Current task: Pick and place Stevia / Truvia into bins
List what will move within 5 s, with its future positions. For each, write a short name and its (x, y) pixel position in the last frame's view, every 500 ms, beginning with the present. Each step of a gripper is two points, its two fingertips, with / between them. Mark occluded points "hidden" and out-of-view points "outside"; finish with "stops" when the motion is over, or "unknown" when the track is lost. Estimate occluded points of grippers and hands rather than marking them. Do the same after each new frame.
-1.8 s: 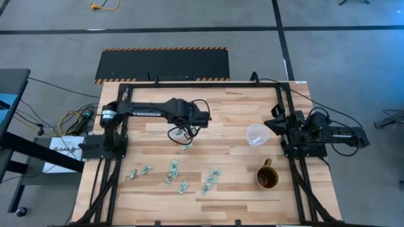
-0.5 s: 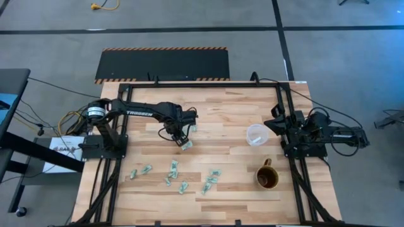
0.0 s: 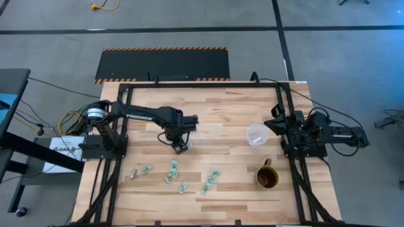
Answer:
robot's left gripper: (174, 142)/(176, 146) (175, 127)/(178, 132) (181, 113)/(185, 115) (185, 122)/(189, 124) (184, 119)/(188, 122) (182, 118)/(187, 121) (183, 120)/(187, 122) (186, 120)/(186, 120) (187, 115)/(187, 115) (183, 124)/(183, 124) (176, 136)/(176, 136)

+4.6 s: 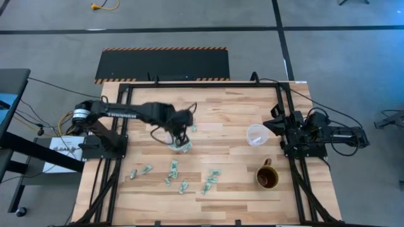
robot's left gripper: (182, 129)/(182, 129) (177, 137)/(177, 137) (178, 138)/(178, 139) (180, 129)/(183, 134) (194, 115)/(198, 119) (192, 126)/(196, 128) (190, 123)/(194, 126) (191, 126)/(196, 129) (193, 126)/(194, 127) (197, 125)/(197, 125) (183, 133)/(183, 133)

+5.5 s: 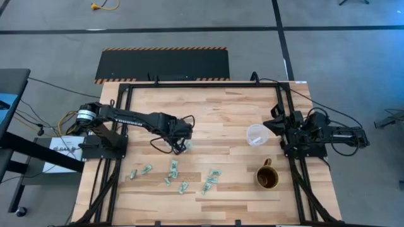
clear plastic cup with green packets: (176, 139) (176, 139) (176, 139) (177, 134) (179, 127) (181, 124) stops
robot's left gripper: (175, 139)/(175, 139) (174, 135)/(176, 139) (177, 133)/(180, 137) (179, 129)/(181, 132) (180, 121)/(182, 124) (182, 115)/(184, 117) (187, 114)/(189, 116) (185, 138)/(187, 141) (179, 145)/(183, 149) (182, 146)/(186, 151) (184, 147)/(188, 152)

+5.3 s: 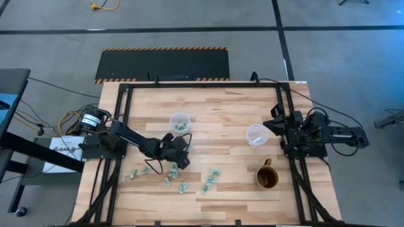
green sweetener packet: (187, 147) (189, 147) (188, 143) (178, 125) (179, 118) (181, 121) (181, 123) stops
robot's left gripper: (184, 146)/(188, 152) (186, 149)/(187, 149) (190, 148)/(190, 148) (176, 121)/(176, 121) (177, 120)/(177, 120) (181, 125)/(182, 127) (176, 123)/(178, 127) (169, 136)/(171, 140) (166, 152)/(168, 157) (168, 157)/(170, 161) (171, 158)/(173, 163)

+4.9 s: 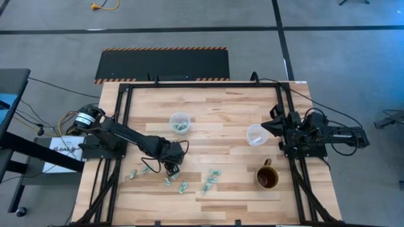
green sweetener packet: hidden hidden hidden hidden hidden hidden hidden (177, 154) (178, 124) (180, 120) (181, 122)
robot's left gripper: (171, 158)/(173, 163) (171, 156)/(173, 161) (171, 157)/(173, 162) (175, 161)/(177, 165) (174, 163)/(176, 168) (178, 165)/(179, 168) (179, 166)/(179, 166) (181, 153)/(181, 153) (179, 116)/(179, 116) (181, 119)/(181, 119) (181, 119)/(183, 122)

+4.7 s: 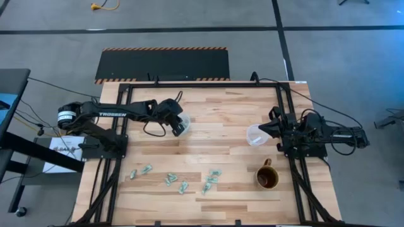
robot's left gripper: (182, 120)/(182, 121) (180, 123)/(182, 126) (169, 158)/(170, 162) (165, 172)/(166, 176) (167, 175)/(168, 179) (166, 178)/(166, 182) (167, 180)/(167, 185) (167, 181)/(167, 185) (167, 180)/(167, 184) (165, 184)/(165, 189) (166, 187)/(166, 187)

